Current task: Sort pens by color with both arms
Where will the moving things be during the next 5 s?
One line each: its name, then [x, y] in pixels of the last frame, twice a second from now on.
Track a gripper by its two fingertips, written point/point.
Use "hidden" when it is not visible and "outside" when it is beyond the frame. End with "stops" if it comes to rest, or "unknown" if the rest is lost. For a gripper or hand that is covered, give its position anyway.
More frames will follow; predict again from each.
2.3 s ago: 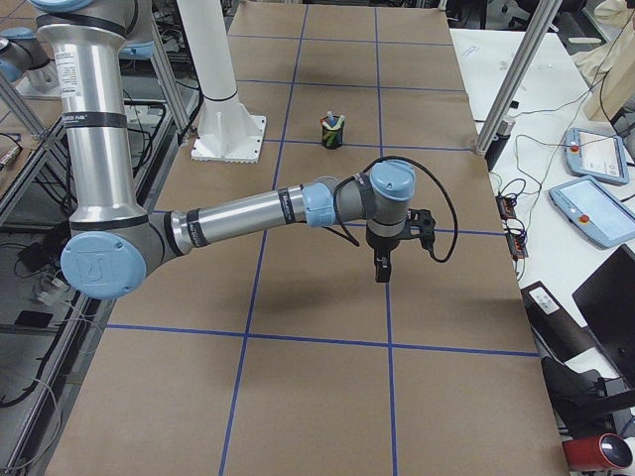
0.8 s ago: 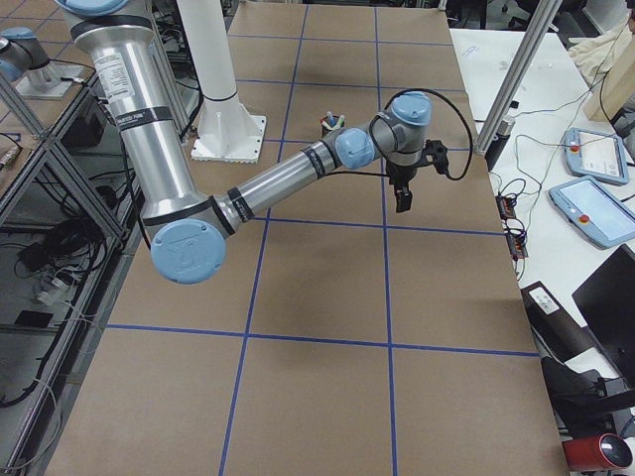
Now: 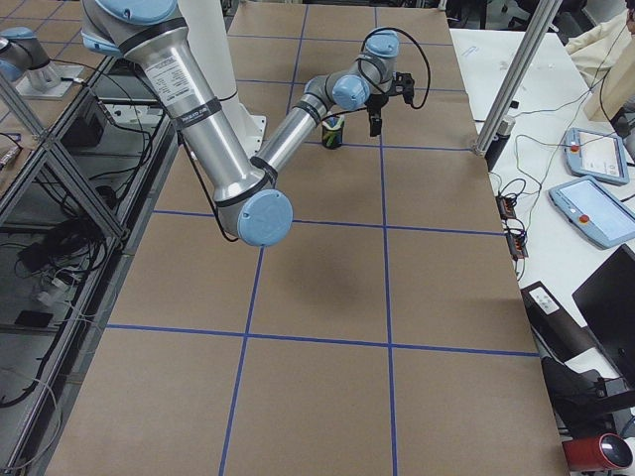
robot's right gripper: [370, 116]/[374, 139] [359, 96]/[359, 119] [353, 79]/[348, 101] [353, 81]/[344, 100] [342, 87]/[336, 103] [331, 91]/[326, 105] [335, 88]/[327, 100] [335, 95]/[325, 106] [334, 98]/[321, 108] [339, 105]/[324, 114] [340, 108]/[325, 116]

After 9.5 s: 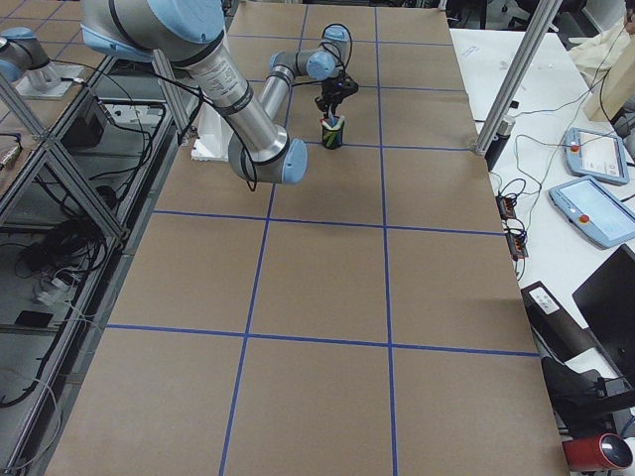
blue marker pen: [332, 128] [333, 128] [333, 129] [333, 125] [332, 115] [335, 108] [353, 114] [372, 121] [378, 129] [380, 138] [382, 146]
robot's right gripper: [333, 115]/[326, 118] [332, 115]/[326, 119] [330, 116]/[327, 117] [330, 114]/[327, 116] [328, 104]/[324, 106] [328, 93]/[325, 95] [349, 90]/[346, 92] [363, 106]/[361, 109] [369, 124]/[368, 127] [379, 131]/[378, 134] [379, 135]/[379, 140]

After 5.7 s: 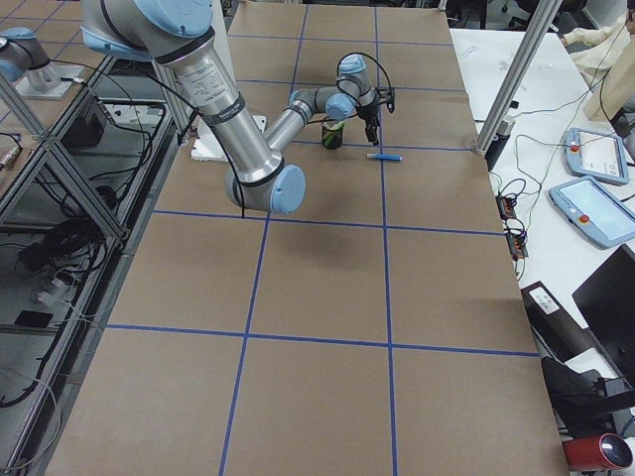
robot's left gripper: outside outside outside/[380, 5] [377, 15]/[379, 20] [369, 42]/[377, 47] [354, 59]/[369, 63] [339, 62]/[355, 71] [332, 84]/[343, 97] [332, 99]/[342, 113] [330, 111]/[340, 125] [325, 112]/[335, 126]
robot's right gripper: [378, 128]/[377, 145] [380, 137]/[385, 156] [386, 157]/[396, 177] [390, 172]/[400, 194] [393, 182]/[402, 205] [390, 185]/[399, 209] [387, 185]/[395, 208] stops

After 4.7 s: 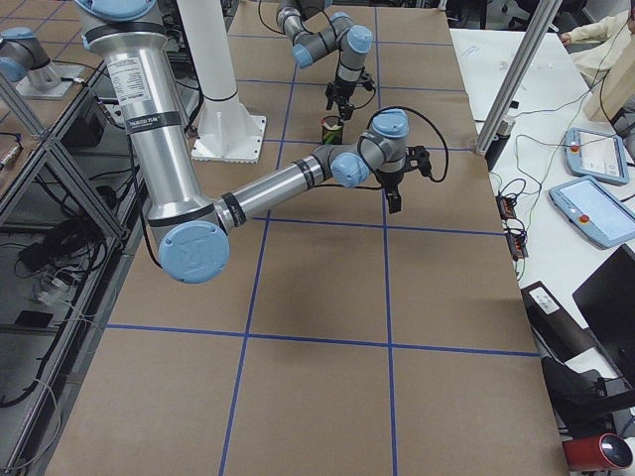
robot's left gripper: [329, 112]/[339, 126] [324, 112]/[334, 126] [325, 114]/[333, 127] [324, 114]/[331, 125] [322, 111]/[328, 122] [317, 114]/[323, 126] stops

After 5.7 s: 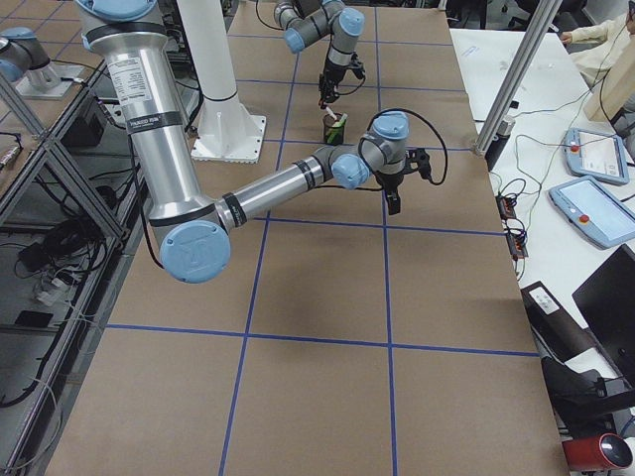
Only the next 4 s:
white marker with red cap: [333, 116] [333, 100] [358, 99] [386, 100] hidden hidden hidden hidden [383, 145]
robot's left gripper: [321, 107]/[323, 110] [320, 94]/[321, 97] [342, 83]/[344, 85] [379, 95]/[380, 96] [398, 109]/[398, 111] [390, 123]/[390, 125] [384, 129]/[384, 132] [388, 119]/[387, 127] [386, 96]/[384, 103]
robot's right gripper: [385, 190]/[392, 213] [385, 190]/[391, 214] [385, 189]/[392, 213] [386, 188]/[392, 212] [386, 186]/[392, 210] [386, 186]/[392, 210] [387, 186]/[392, 210] [393, 168]/[398, 192] [393, 138]/[399, 161]

